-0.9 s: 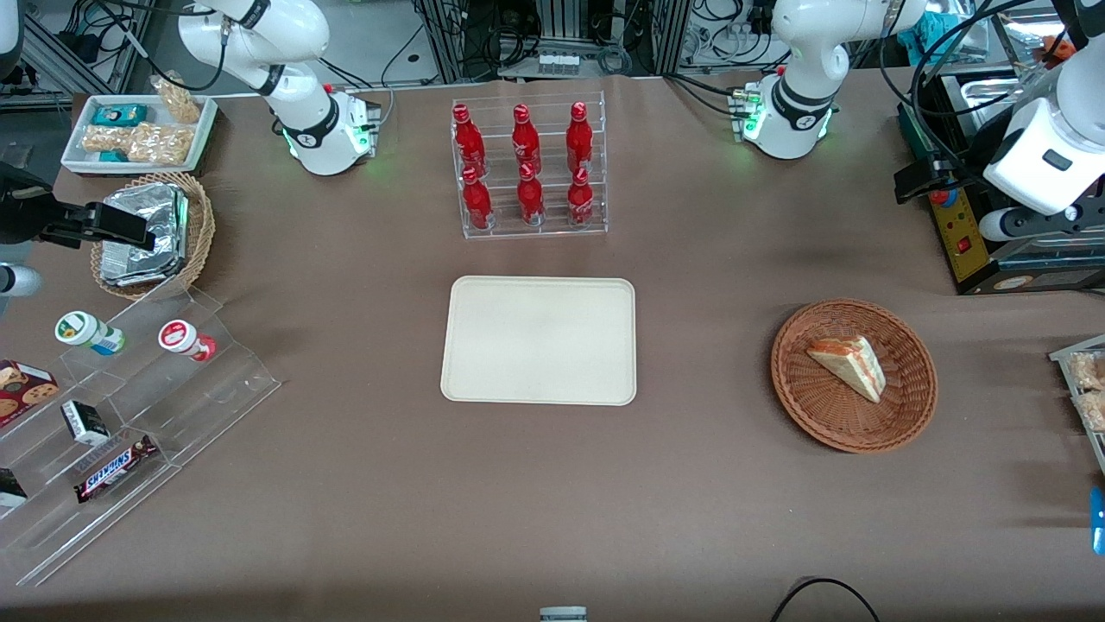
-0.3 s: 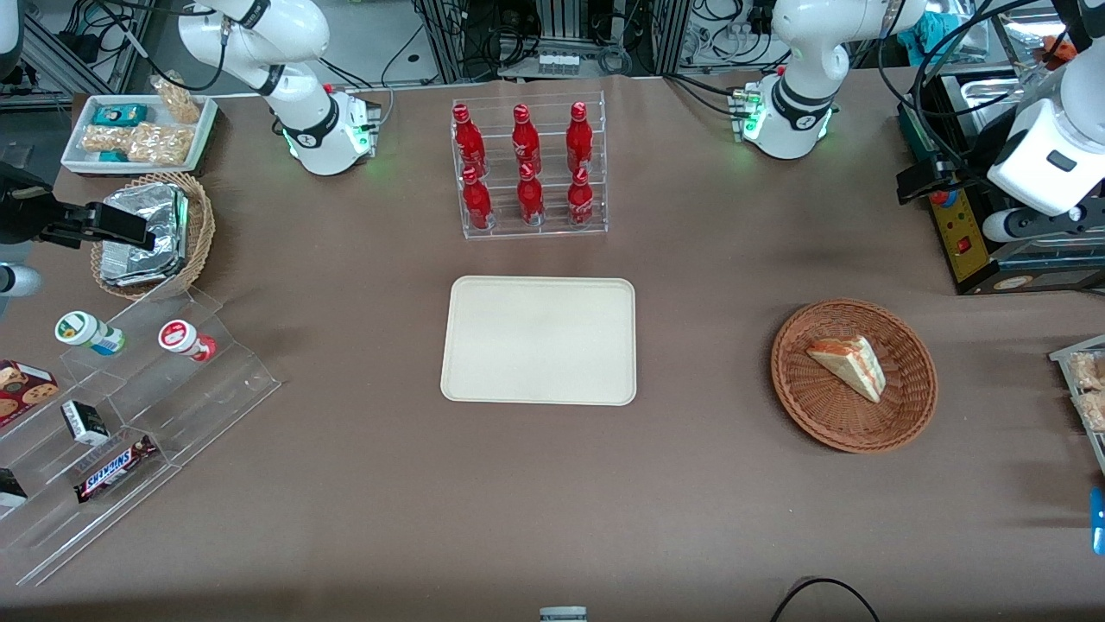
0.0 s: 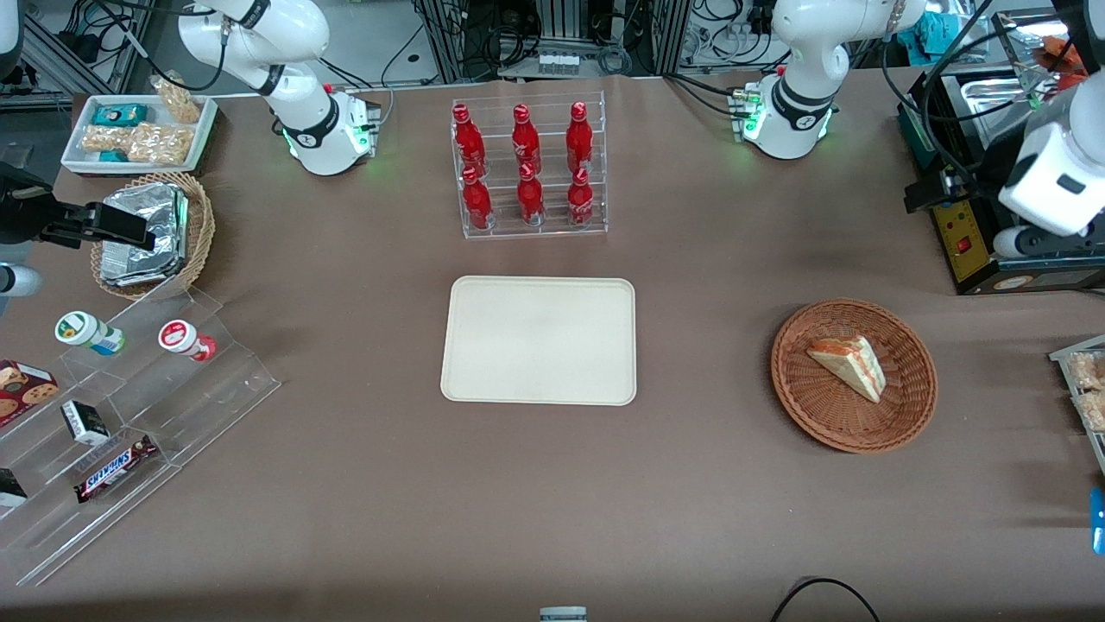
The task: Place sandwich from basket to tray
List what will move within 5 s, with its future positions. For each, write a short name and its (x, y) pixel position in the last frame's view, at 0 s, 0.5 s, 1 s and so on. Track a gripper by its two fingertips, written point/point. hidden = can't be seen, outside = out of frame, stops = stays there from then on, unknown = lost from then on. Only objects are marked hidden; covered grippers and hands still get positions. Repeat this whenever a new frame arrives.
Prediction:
wrapped triangular sandwich: (851, 365) (851, 365) (851, 365) (851, 365) (851, 365) (851, 365) (851, 365) (851, 365) (828, 348) (802, 329) (712, 327)
gripper: (910, 206)/(979, 191) (884, 262)/(943, 245) (857, 308)/(905, 292) (853, 328)/(895, 307) (844, 349)/(878, 321) (843, 355)/(877, 326) (836, 360)/(869, 332) (840, 357)/(858, 342) (850, 358)/(857, 352) (809, 320)/(819, 316) (709, 297)/(720, 294)

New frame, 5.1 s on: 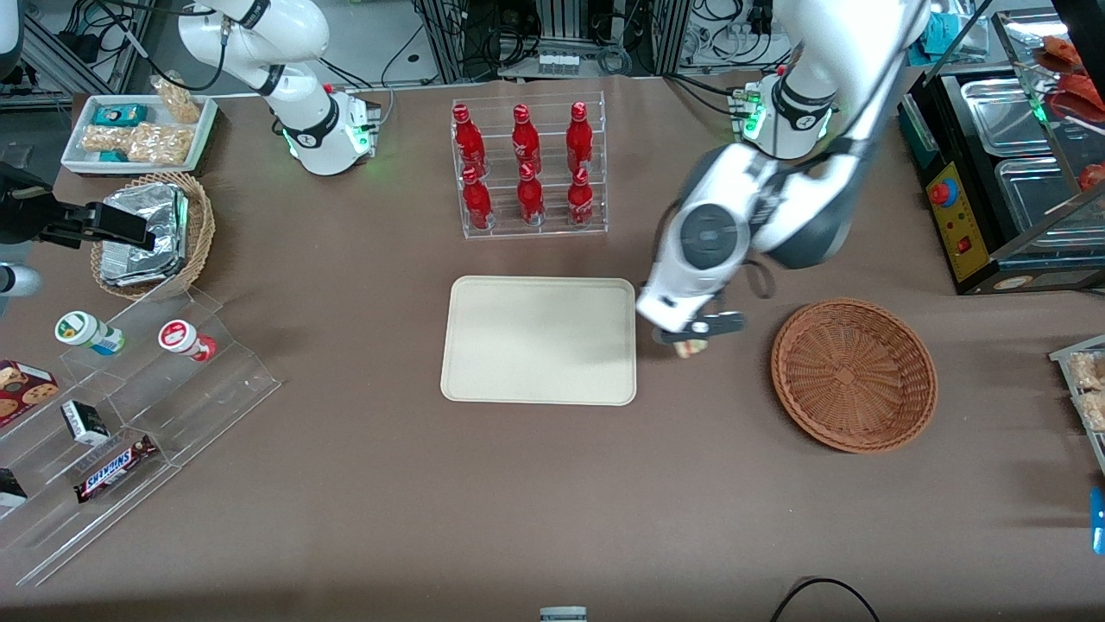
wrapped triangular sandwich: (684, 327) (632, 327) (627, 332) (612, 332) (595, 329) (570, 328) (556, 332) (549, 335) stops
gripper: (676, 295)/(688, 293) (610, 297)/(623, 295) (610, 308)/(623, 305) (602, 306)/(613, 304) (589, 302)/(604, 302) (573, 303)/(582, 304) (557, 309)/(565, 309) (546, 311)/(557, 312) (528, 312)/(571, 314) (547, 311)/(596, 310) (699, 309)/(758, 298)

